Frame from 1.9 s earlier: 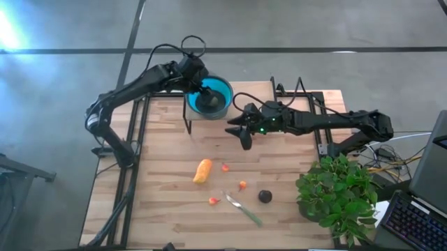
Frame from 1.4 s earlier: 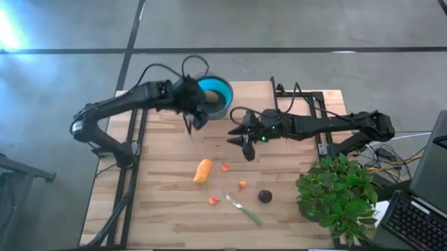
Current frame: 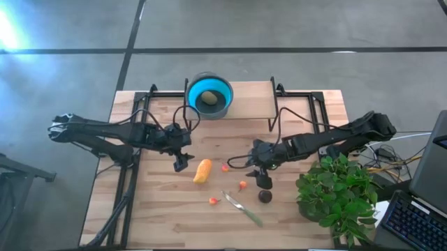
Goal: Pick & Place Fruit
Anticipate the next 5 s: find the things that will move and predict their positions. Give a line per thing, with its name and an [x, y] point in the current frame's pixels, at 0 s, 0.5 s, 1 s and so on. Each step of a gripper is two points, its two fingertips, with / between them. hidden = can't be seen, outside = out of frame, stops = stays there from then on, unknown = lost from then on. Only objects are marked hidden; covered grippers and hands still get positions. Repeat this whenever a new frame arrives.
red-yellow cherry: [242, 185] [242, 185] hidden hidden hidden hidden hidden [217, 165] [209, 142] [210, 116] [211, 111]
robot's left gripper: [191, 144]/[194, 156] [191, 142]/[194, 155] [191, 142]/[195, 155] [191, 143]/[194, 155] [191, 143]/[194, 155] [191, 142]/[194, 155] [190, 140]/[194, 152] [188, 134]/[192, 146] [185, 132]/[190, 144] stops
robot's right gripper: [246, 176]/[246, 167] [246, 189]/[243, 176] [240, 194]/[237, 181] [243, 193]/[240, 183] [243, 190]/[242, 184] [242, 190]/[242, 185] [228, 182]/[228, 178] [215, 167]/[215, 163] [208, 145]/[209, 140] [209, 119]/[211, 115] [213, 102]/[216, 99]

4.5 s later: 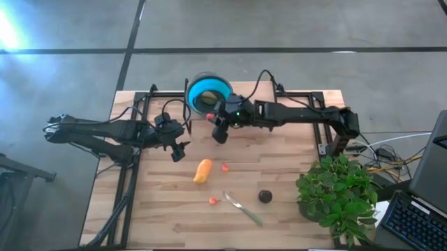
red-yellow cherry: [210, 116] [211, 111] [213, 105] [214, 99] [217, 103] [219, 107] stops
robot's left gripper: [184, 129]/[190, 141] [184, 129]/[190, 141] [184, 129]/[190, 141] [184, 129]/[190, 141] [184, 129]/[190, 141] [186, 132]/[191, 144] [185, 138]/[190, 149] [186, 149]/[192, 160] [191, 156]/[198, 166] [192, 160]/[202, 168] [192, 166]/[203, 173]
robot's right gripper: [209, 119]/[211, 115] [213, 102]/[216, 99] [212, 102]/[215, 99] [212, 103]/[216, 99] [211, 104]/[217, 98] [216, 96]/[220, 91] [225, 111]/[226, 108] [228, 130]/[228, 130] [237, 138]/[237, 138] [253, 136]/[253, 136] [257, 137]/[257, 137]

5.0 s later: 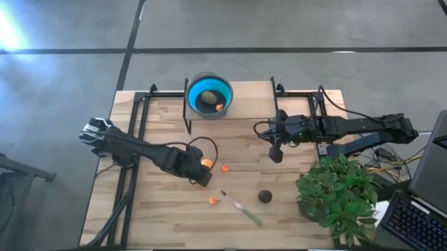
yellow mango: [203, 171] [203, 171] [203, 171] [204, 170] [203, 170] [199, 171] [196, 171] [196, 157] [198, 133] [199, 109] [193, 89]
robot's left gripper: [192, 166]/[203, 173] [191, 169]/[203, 175] [197, 167]/[208, 173] [199, 167]/[210, 173] [198, 169]/[209, 175] [191, 171]/[202, 177] [192, 174]/[200, 179] [195, 157]/[203, 162] [194, 136]/[201, 140] [200, 103]/[207, 108] [189, 82]/[198, 85]

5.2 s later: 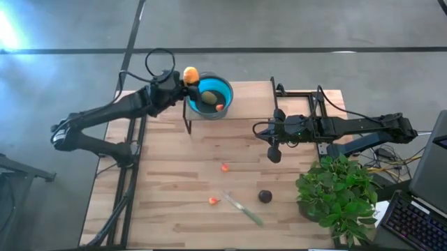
yellow mango: [191, 80] [201, 87] [202, 90] [202, 90] [202, 92] [202, 96] [204, 99] stops
robot's left gripper: [189, 79]/[198, 81] [199, 87]/[207, 89] [198, 90]/[207, 93] [197, 90]/[207, 94] [197, 89]/[207, 94] [195, 88]/[206, 93] [196, 80]/[208, 86] [198, 90]/[209, 99] [203, 121]/[212, 133] [198, 148]/[205, 162] [189, 167]/[194, 181]
robot's right gripper: [255, 136]/[255, 136] [255, 136]/[255, 136] [255, 136]/[255, 136] [255, 136]/[255, 136] [255, 136]/[255, 136] [255, 136]/[255, 136] [255, 136]/[255, 136] [255, 139]/[255, 139] [252, 149]/[252, 149] [241, 168]/[241, 168] [228, 175]/[228, 175]

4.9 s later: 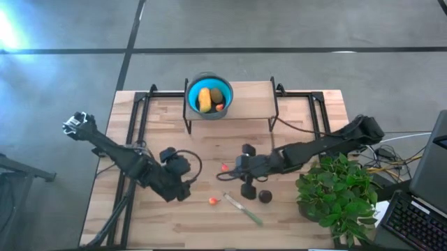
red-yellow cherry: [225, 168] [225, 168] [225, 168] [225, 168] hidden hidden hidden hidden [219, 158] [214, 131] [214, 107]
robot's left gripper: [191, 165]/[196, 179] [183, 173]/[187, 188] [181, 177]/[184, 191] [179, 176]/[183, 189] [179, 176]/[183, 189] [178, 175]/[182, 189] [178, 175]/[183, 188] stops
robot's right gripper: [230, 175]/[230, 175] [226, 176]/[226, 176] [228, 170]/[228, 170] [227, 168]/[230, 164] [221, 174]/[224, 163] [223, 176]/[226, 165] [224, 173]/[226, 166] [223, 173]/[224, 170] [218, 161]/[219, 157] [211, 134]/[212, 130] [213, 106]/[215, 103]

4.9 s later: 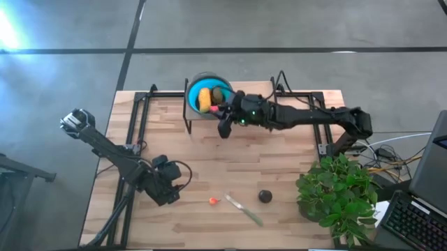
red-yellow cherry: [214, 109] [217, 100] hidden [221, 105] stops
robot's left gripper: [179, 172]/[184, 185] [179, 171]/[184, 184] [180, 170]/[185, 183] [180, 170]/[186, 183] [193, 178]/[194, 193] [198, 182]/[198, 197] [206, 191]/[206, 205] [211, 195]/[211, 210] [212, 196]/[213, 209] [213, 195]/[215, 206] [214, 193]/[215, 204]
robot's right gripper: [212, 111]/[214, 108] [214, 102]/[217, 99] [215, 102]/[219, 99] [215, 101]/[221, 95] [233, 113]/[235, 107] [235, 126]/[236, 123] [235, 132]/[235, 130] stops

